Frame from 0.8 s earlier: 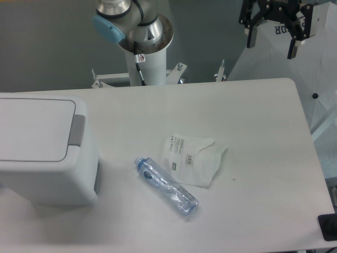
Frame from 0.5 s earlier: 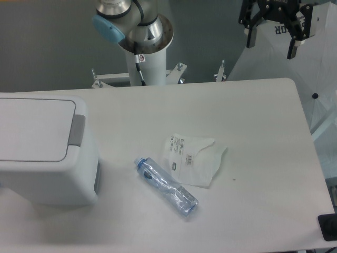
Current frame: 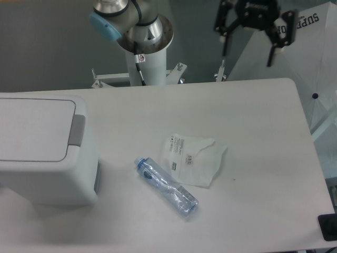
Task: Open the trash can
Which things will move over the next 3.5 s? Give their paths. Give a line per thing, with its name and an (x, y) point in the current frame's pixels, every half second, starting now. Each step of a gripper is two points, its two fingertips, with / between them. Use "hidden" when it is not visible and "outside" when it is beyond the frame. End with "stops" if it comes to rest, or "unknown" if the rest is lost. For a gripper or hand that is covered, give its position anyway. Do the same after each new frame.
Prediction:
gripper: (270, 63)/(229, 54) (225, 82)/(183, 72) (163, 108)/(123, 95) (139, 125)/(98, 114) (123, 137)/(84, 125) (120, 140)/(81, 128) (118, 144)/(80, 132) (117, 145)/(80, 133)

